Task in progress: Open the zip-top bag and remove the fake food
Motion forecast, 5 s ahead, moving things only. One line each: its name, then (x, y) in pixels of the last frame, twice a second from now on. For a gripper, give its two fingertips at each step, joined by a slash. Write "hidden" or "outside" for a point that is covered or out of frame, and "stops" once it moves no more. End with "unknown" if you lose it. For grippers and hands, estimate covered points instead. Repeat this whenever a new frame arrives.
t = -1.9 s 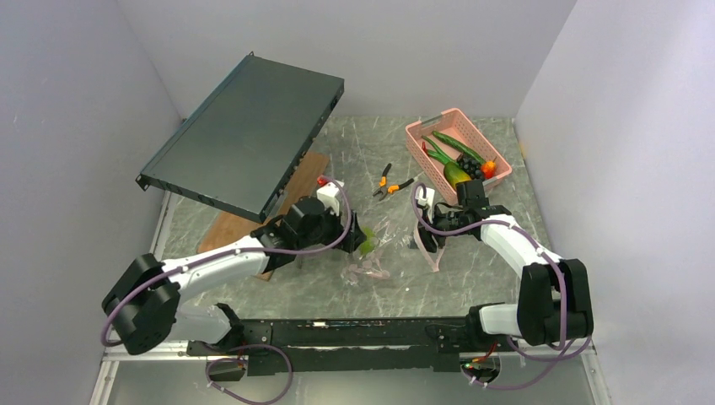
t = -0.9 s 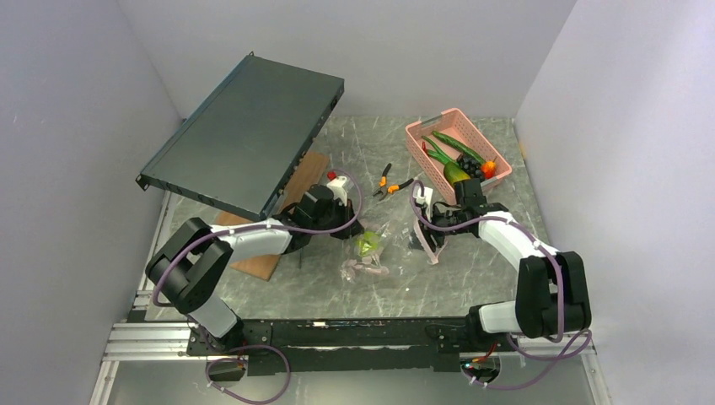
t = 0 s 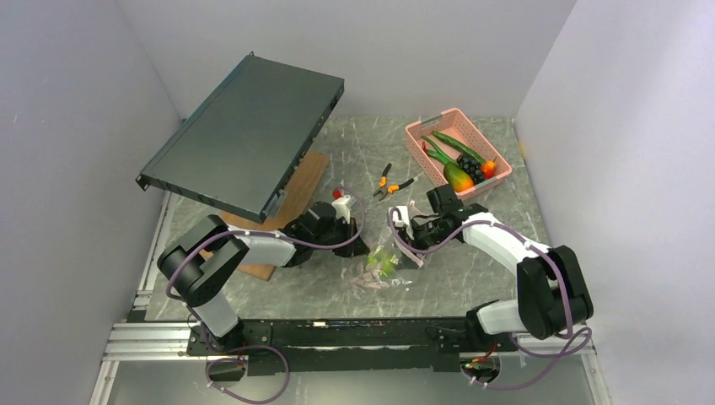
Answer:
green fake apple: (382, 262) (382, 265) (380, 267) (379, 268) (390, 258) (398, 252) (405, 247) (411, 243) (418, 237) (426, 225) (440, 207)
robot's left gripper: (369, 251)/(369, 251) (375, 254)/(375, 254) (377, 251)/(377, 251) (377, 251)/(377, 251) (372, 258)/(372, 258) (364, 259)/(364, 259) (356, 257)/(356, 257) (351, 254)/(351, 254) (346, 254)/(346, 254) stops
robot's right gripper: (395, 268)/(393, 248) (392, 275)/(389, 249) (387, 276)/(385, 252) (385, 279)/(382, 254) (392, 273)/(390, 249) (402, 265)/(400, 241) (407, 261)/(405, 236) (413, 257)/(412, 232) (419, 253)/(419, 227) (426, 240)/(430, 215) (437, 223)/(447, 200)

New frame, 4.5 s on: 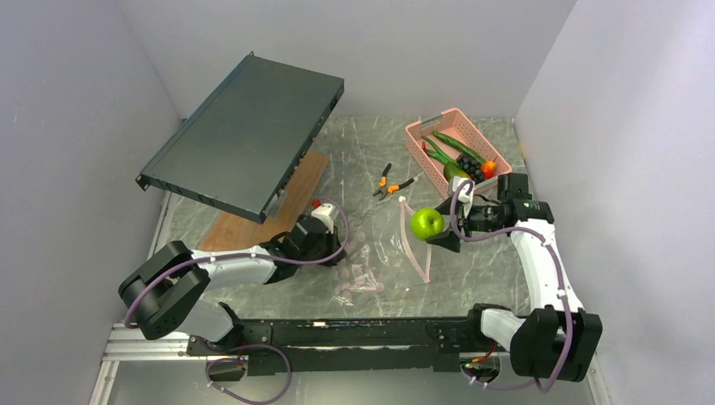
clear zip-top bag with pink zipper: (384, 253) (383, 253) (383, 254) (384, 257) (384, 262) (385, 270) (385, 280) (382, 285) (383, 280) (383, 275) (419, 257)
green fake apple: (427, 224) (441, 206) (456, 183) (463, 160) (448, 143) (435, 147) stops
robot's left gripper: (346, 254)/(346, 254) (343, 253)/(343, 253) (342, 252)/(342, 252) (344, 253)/(344, 253) (344, 252)/(344, 252) (346, 251)/(346, 251) (348, 253)/(348, 253) (348, 250)/(348, 250) (347, 244)/(347, 244) (347, 241)/(347, 241) (333, 236)/(353, 245)
robot's right gripper: (427, 239)/(432, 213) (438, 221)/(449, 198) (447, 198)/(465, 184) (462, 161)/(483, 157) (440, 152)/(459, 148) (441, 151)/(466, 145) (443, 194)/(463, 169) (430, 241)/(445, 219) (416, 249)/(424, 226) (409, 250)/(409, 248) (428, 243)/(428, 243)

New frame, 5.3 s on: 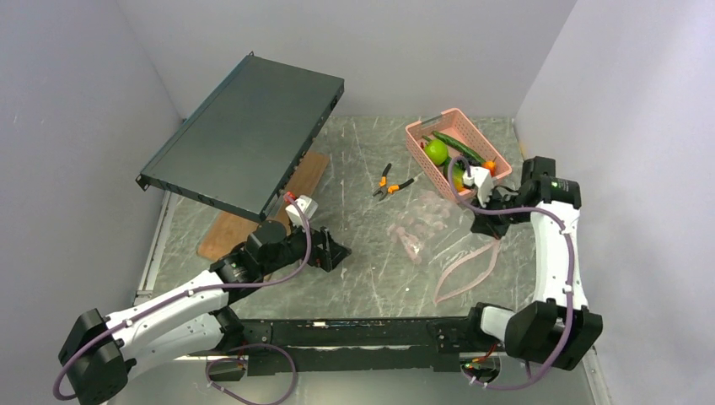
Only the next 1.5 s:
clear zip-top bag with pink zipper: (447, 243) (483, 248) stops
robot's left gripper: (328, 238)/(350, 250) (328, 245)/(349, 257) (335, 255)/(354, 272) (333, 224)/(355, 253)
robot's right gripper: (472, 230)/(472, 230) (513, 236)/(518, 232) (503, 214)/(533, 198) (496, 184)/(531, 179)

